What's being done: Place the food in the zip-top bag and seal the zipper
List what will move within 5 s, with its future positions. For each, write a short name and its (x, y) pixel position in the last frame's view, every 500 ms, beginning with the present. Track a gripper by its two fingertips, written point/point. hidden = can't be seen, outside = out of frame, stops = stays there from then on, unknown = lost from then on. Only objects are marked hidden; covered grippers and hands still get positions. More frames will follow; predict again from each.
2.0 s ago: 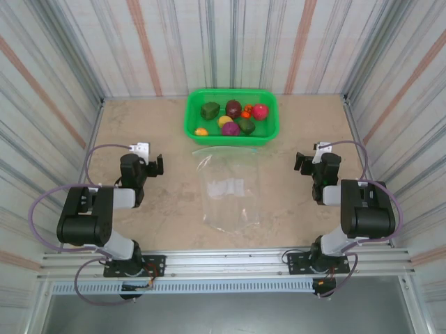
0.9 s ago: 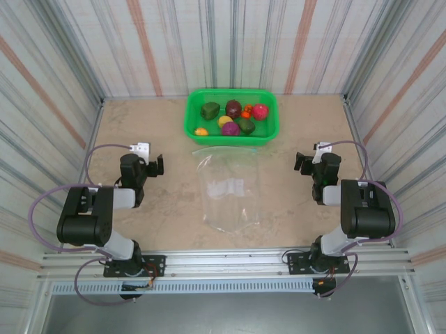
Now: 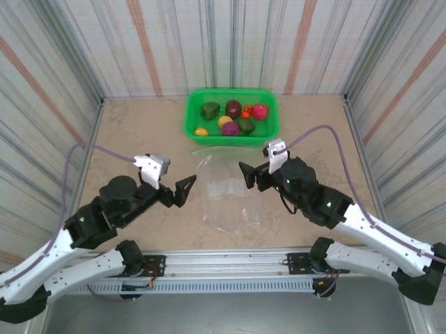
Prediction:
clear zip-top bag: (229, 188) (229, 188) (229, 188) (226, 200) (223, 212) (223, 211) (221, 199) (215, 167) (215, 170) (218, 170) (211, 153)
green plastic basket: (231, 117) (231, 117) (231, 117) (230, 128) (229, 138) stops
bright red apple: (260, 111) (260, 111) hidden hidden hidden hidden (261, 134) (261, 134) (261, 134) (261, 134) hidden
dark red apple: (233, 109) (233, 109) (233, 109) (233, 119) (233, 130) stops
green bell pepper: (210, 111) (210, 111) (210, 111) (209, 120) (208, 130) stops
small orange fruit: (201, 132) (201, 132) (201, 132) (199, 143) (197, 154) (197, 153) (197, 153) hidden (197, 152) stops
yellow lemon: (225, 122) (225, 122) (225, 122) (223, 133) (222, 143) stops
purple onion: (230, 129) (230, 129) (230, 129) (228, 141) (226, 153) stops
dark green avocado: (247, 126) (247, 126) (247, 126) hidden hidden (242, 152) (242, 152) (242, 152) (242, 152) (242, 152) hidden
small tomato cluster: (247, 111) (247, 111) (247, 111) hidden hidden (247, 134) stops
robot's left gripper: (171, 162)/(195, 176) (151, 182)/(176, 183) (159, 178)/(181, 177) (159, 177)/(181, 176) (166, 185)/(187, 181) (191, 197)/(206, 192) (202, 167)/(202, 167) (199, 159)/(199, 159) (200, 160)/(200, 160) (199, 159)/(200, 160) (170, 131)/(187, 139)
robot's right gripper: (242, 163)/(267, 151) (264, 151)/(289, 154) (246, 126)/(260, 127) (233, 140)/(241, 139) (235, 157)/(248, 154) (237, 156)/(255, 152) (244, 161)/(260, 158) (246, 159)/(262, 156) (237, 175)/(245, 169) (233, 171)/(234, 170) (234, 156)/(234, 156)

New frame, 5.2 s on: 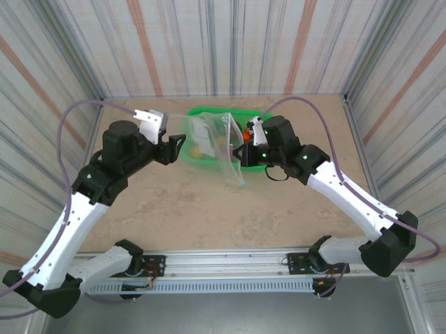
clear zip-top bag: (207, 145) (196, 150) (192, 152) (191, 151) (190, 149) (187, 151) (185, 153) (175, 156) (165, 166) (155, 175) (152, 174)
robot's left gripper: (166, 131)/(184, 137) (187, 166)/(210, 169) (186, 163)/(207, 163) (183, 163)/(197, 163) (190, 166)/(197, 166) (189, 159)/(189, 159) (194, 164)/(194, 164) (170, 159)/(170, 159) (167, 162)/(167, 162) (164, 158)/(164, 158) (158, 156)/(158, 156)
robot's right gripper: (234, 154)/(234, 154) (216, 167)/(216, 167) (212, 167)/(212, 167) (213, 166)/(213, 166) (210, 162)/(210, 162) (207, 162)/(207, 162) (205, 163)/(205, 163) (204, 166)/(210, 167) (201, 165)/(221, 163) (226, 141)/(241, 141) (231, 159)/(236, 158)

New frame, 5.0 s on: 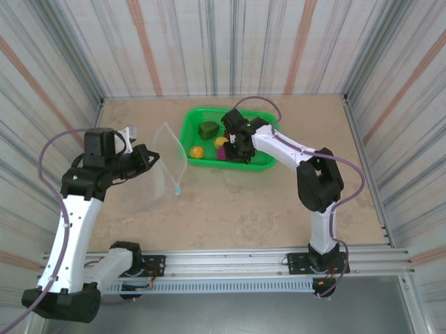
clear zip-top bag: (152, 174) (151, 173) (153, 173) (175, 171) (175, 172) (175, 173) (175, 173) (177, 171) stops
green plastic basket: (229, 138) (230, 154) (253, 168) (257, 169) stops
bright red apple: hidden (263, 148) (285, 159) (287, 159) (285, 160) (284, 159) (285, 157) hidden (232, 143) (218, 148) (201, 155)
dark red apple: hidden (235, 145) (254, 159) (256, 159) (256, 159) (254, 158) (255, 157) (255, 157) (255, 157) hidden hidden
green bell pepper: (208, 130) (207, 143) (225, 159) (227, 160) (227, 160) (227, 159) (227, 159) (227, 159) (227, 159) hidden hidden
small orange fruit: (197, 152) (197, 168) (219, 185) (221, 185) stops
yellow lemon: (222, 143) (222, 157) (241, 172) stops
purple onion: (226, 153) (226, 170) (251, 187) (249, 189) (253, 188) stops
dark green avocado: hidden (243, 164) (265, 178) stops
small tomato cluster: hidden (249, 148) (270, 161) (271, 161) (271, 161) (270, 161) (270, 160) (271, 160) (271, 160) hidden hidden
robot's left gripper: (158, 156)/(158, 156) (158, 154)/(158, 154) (162, 153)/(162, 153) (186, 157)/(186, 157) (187, 156)/(187, 156) (186, 159)/(186, 159) (186, 160)/(186, 160) (186, 159)/(186, 159) (188, 158)/(188, 158) (191, 158)/(191, 158) (191, 155)/(191, 155)
robot's right gripper: (231, 158)/(236, 158) (260, 179)/(263, 179) (296, 182)/(300, 184) (286, 161)/(301, 164) (281, 153)/(297, 156) (278, 157)/(295, 160) (279, 156)/(293, 158) (284, 145)/(299, 147) (241, 144)/(255, 142) (204, 157)/(216, 152) (195, 166)/(208, 162)

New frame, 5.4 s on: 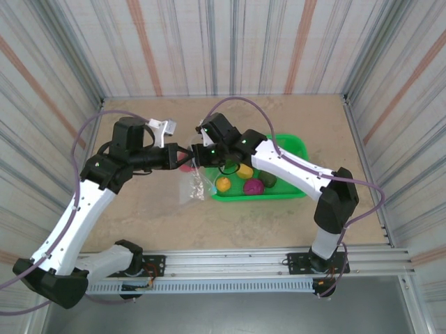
bright red apple: (187, 161) (170, 182) (163, 191) (163, 191) (162, 191) (161, 191) (161, 191) (161, 191) (160, 190) (163, 190) (167, 190)
dark red apple: hidden (255, 157) (255, 157) (255, 157) (255, 157) (255, 157) (255, 156) (252, 146) (232, 139) (206, 152) (200, 172)
robot's left gripper: (193, 155)/(193, 155) (192, 155)/(192, 155) (189, 156)/(189, 156) (186, 157)/(186, 157) (185, 161)/(185, 161) (186, 162)/(186, 162) (186, 163)/(186, 163) (186, 162)/(186, 162) (189, 158)/(189, 158) stops
robot's right gripper: (184, 162)/(200, 162) (196, 158)/(202, 158) (221, 142)/(221, 142) (237, 152)/(246, 152) (246, 151)/(263, 150) (245, 158)/(268, 158) (246, 158)/(263, 159) (248, 142)/(266, 144) (222, 142)/(238, 138) (196, 157)/(212, 151) (192, 174)/(208, 169)

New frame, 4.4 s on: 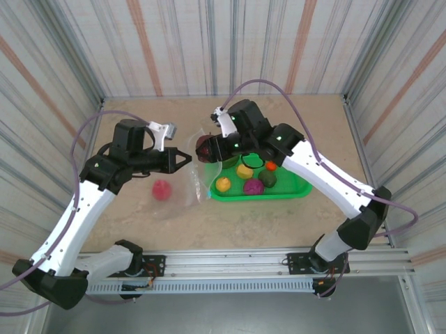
clear zip-top bag: (183, 176) (184, 177) (185, 182) (187, 184) (196, 176) (202, 167) (198, 167) (193, 166) stops
bright red apple: (162, 190) (167, 189) (168, 194) (170, 196) (182, 187) (194, 179) (192, 178) stops
dark red apple: (207, 148) (201, 169) (194, 184) (182, 201) (180, 206) (191, 197) (189, 198) stops
robot's left gripper: (190, 159)/(190, 159) (191, 158)/(191, 158) (192, 157)/(192, 157) (192, 157)/(192, 157) (188, 148)/(188, 148) (190, 150)/(190, 150) (177, 150)/(177, 150) (173, 154)/(173, 154) (172, 157)/(172, 157) stops
robot's right gripper: (198, 153)/(214, 147) (192, 172)/(208, 166) (187, 170)/(204, 168) (188, 170)/(205, 168) (197, 155)/(198, 155) (218, 131)/(229, 131) (242, 138)/(259, 143) (223, 152)/(235, 165) (223, 149)/(233, 163) (224, 153)/(233, 166) (228, 148)/(235, 157)

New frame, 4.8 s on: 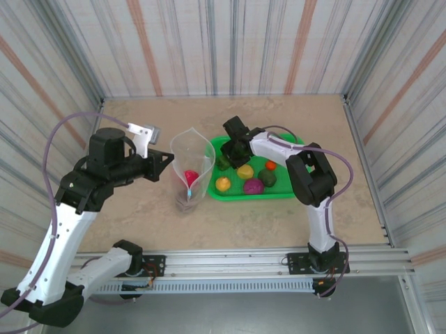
clear zip-top bag: (192, 168) (194, 167) (200, 165) (204, 165) (200, 170) (193, 176) (191, 174) (193, 171) (195, 169) (191, 163) (189, 157)
bright red apple: (189, 179) (190, 179) (193, 178) (194, 178) (191, 180) (183, 180) (179, 180) (180, 180) (181, 180) (180, 175) (175, 168)
dark red apple: (186, 200) (187, 200) (190, 199) (191, 198) (187, 198) (177, 197) (173, 196) (175, 196) (176, 198) (176, 194) (172, 186)
green bell pepper: (226, 161) (242, 143) (228, 141) (215, 143) (209, 162) (196, 175) (190, 183) (191, 184) (191, 185) (189, 180) (184, 174)
robot's left gripper: (173, 157)/(173, 157) (174, 156)/(174, 156) (182, 152)/(182, 152) (187, 149)/(187, 149) (190, 148)/(190, 148) (190, 149)/(190, 149) (190, 149)/(190, 149) (188, 150)/(188, 150) (183, 152)/(183, 152) (169, 144)/(169, 144) (166, 139)/(166, 139)
robot's right gripper: (225, 154)/(231, 163) (240, 134)/(248, 142) (246, 117)/(257, 120) (204, 146)/(216, 144) (198, 162)/(211, 161) (188, 168)/(205, 171) (192, 167)/(205, 169) (200, 152)/(200, 152) (241, 138)/(241, 138) (262, 157)/(283, 161) (269, 155)/(285, 159)

